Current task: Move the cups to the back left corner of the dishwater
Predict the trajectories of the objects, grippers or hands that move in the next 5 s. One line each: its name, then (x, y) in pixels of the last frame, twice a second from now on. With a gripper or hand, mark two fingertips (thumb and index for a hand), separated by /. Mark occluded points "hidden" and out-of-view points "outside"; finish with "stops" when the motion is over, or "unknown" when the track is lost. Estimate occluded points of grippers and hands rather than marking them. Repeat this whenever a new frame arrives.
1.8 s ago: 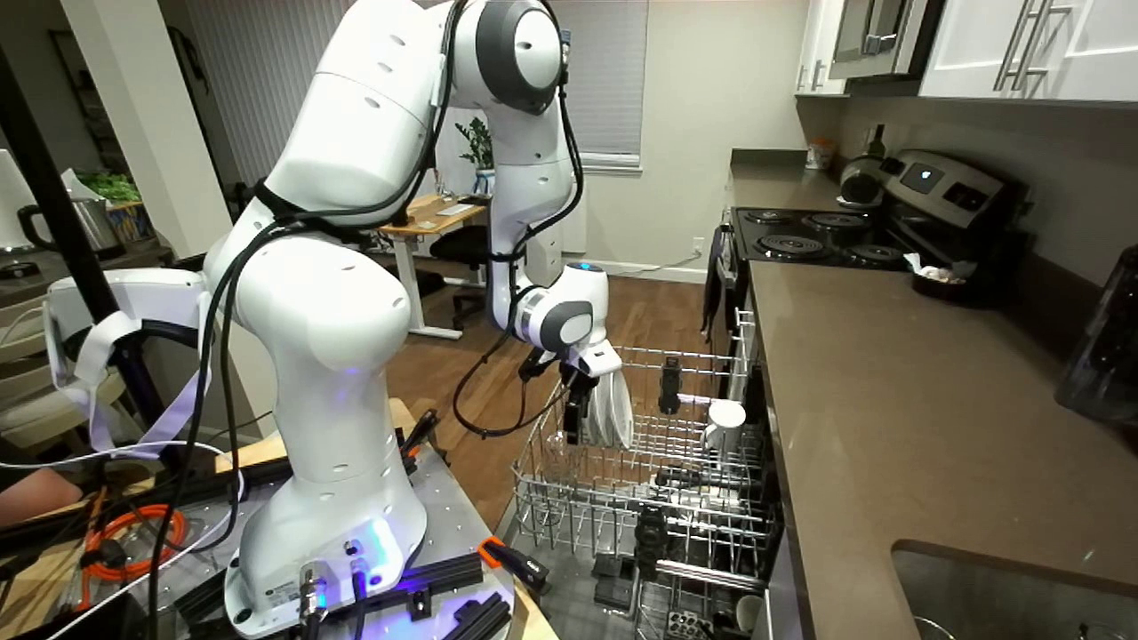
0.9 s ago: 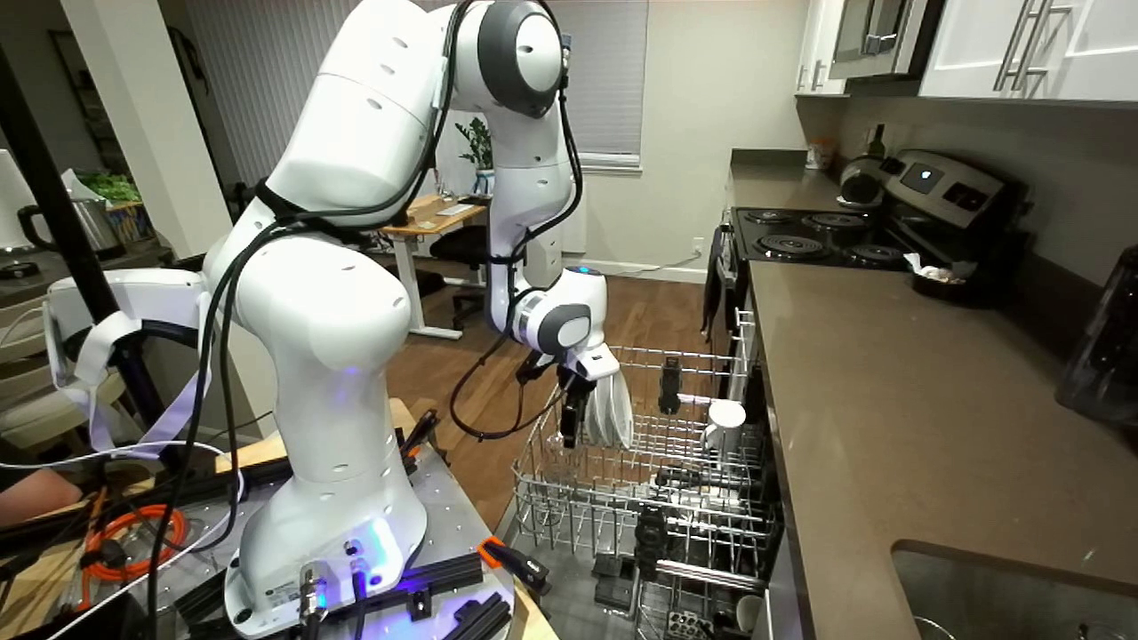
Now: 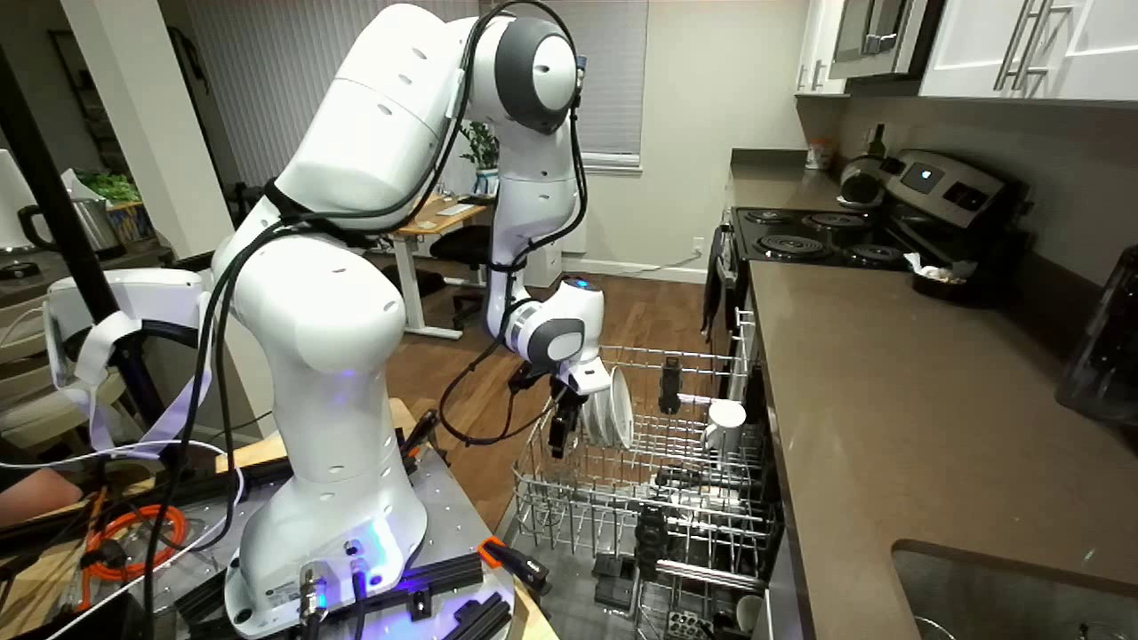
clear glass cup: (557, 485) (557, 485) (557, 485) (557, 485) (557, 485) (557, 483) (559, 475) (561, 464) (569, 453) (596, 441) (633, 427)
gripper: (557, 456)/(569, 432) (554, 465)/(567, 440) (556, 472)/(569, 447) (558, 475)/(570, 452) (558, 474)/(570, 452) (558, 471)/(570, 448) (559, 463)/(571, 441) (560, 452)/(572, 431) (565, 439)/(577, 418) (594, 430)/(604, 408) (631, 414)/(638, 392)

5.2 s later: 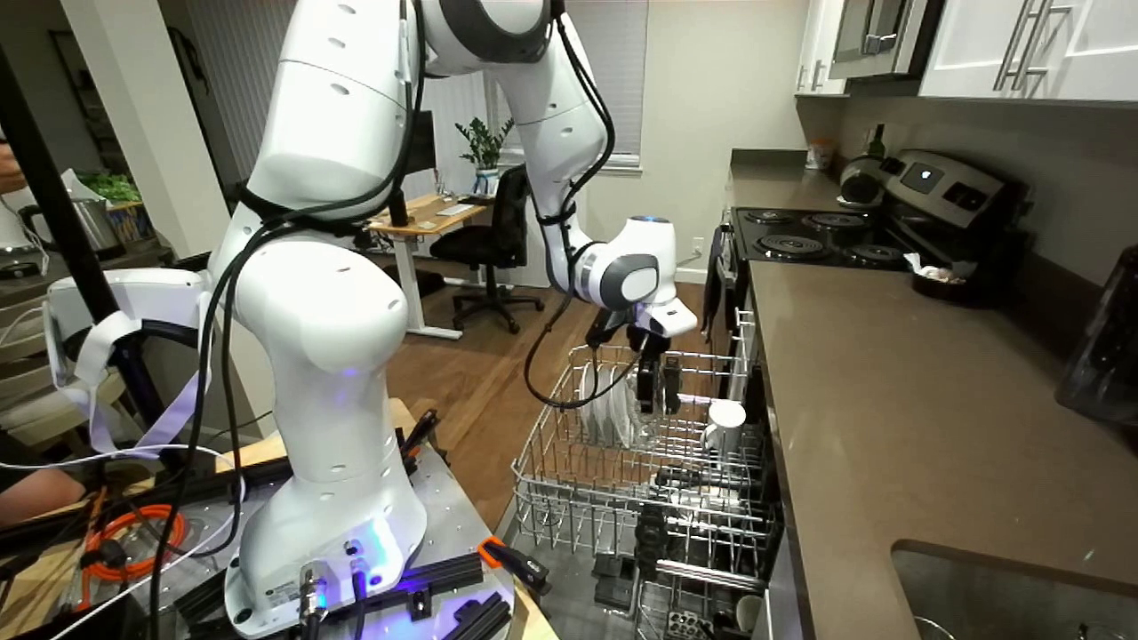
clear glass cup: (647, 421) (669, 414) (677, 405) (677, 405) (687, 396) (697, 386) (705, 384) (700, 380) (696, 380) stops
human hand: (14, 146)/(30, 164) (34, 133)/(61, 145) (4, 151)/(14, 162) outside outside (21, 212)/(39, 213) (24, 213)/(44, 218) (26, 218)/(47, 223) (27, 225)/(51, 232) (27, 232)/(55, 241) (27, 240)/(59, 251)
gripper: (646, 413)/(651, 390) (673, 406)/(672, 385) (686, 398)/(680, 377) (685, 399)/(680, 378) (693, 392)/(685, 372) (708, 375)/(696, 356) (715, 374)/(699, 356) (713, 373)/(696, 357) (708, 376)/(691, 360) (706, 386)/(689, 369) (704, 393)/(687, 377)

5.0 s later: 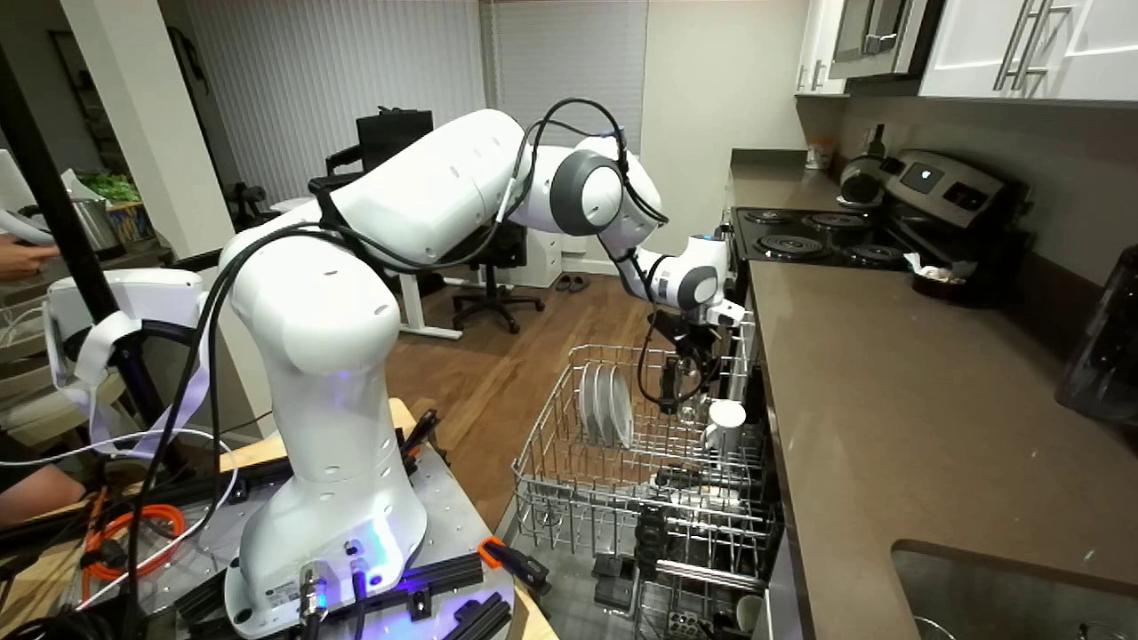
clear glass cup: (690, 382) (688, 387) (686, 393) (686, 394) (686, 395) (686, 399) (685, 412) stops
human hand: (27, 240)/(59, 251) (31, 255)/(65, 268) (32, 267)/(66, 277) (32, 269)/(62, 283) (29, 261)/(60, 275) (23, 245)/(59, 259) (17, 227)/(54, 242) (6, 211)/(29, 220) outside outside outside
gripper: (704, 393)/(687, 377) (703, 401)/(685, 385) (704, 409)/(686, 393) (704, 410)/(686, 394) (704, 412)/(684, 394) (703, 412)/(684, 394) (709, 404)/(688, 388) (715, 394)/(694, 378) (720, 377)/(699, 363) (716, 360)/(697, 347) (704, 362)/(685, 347)

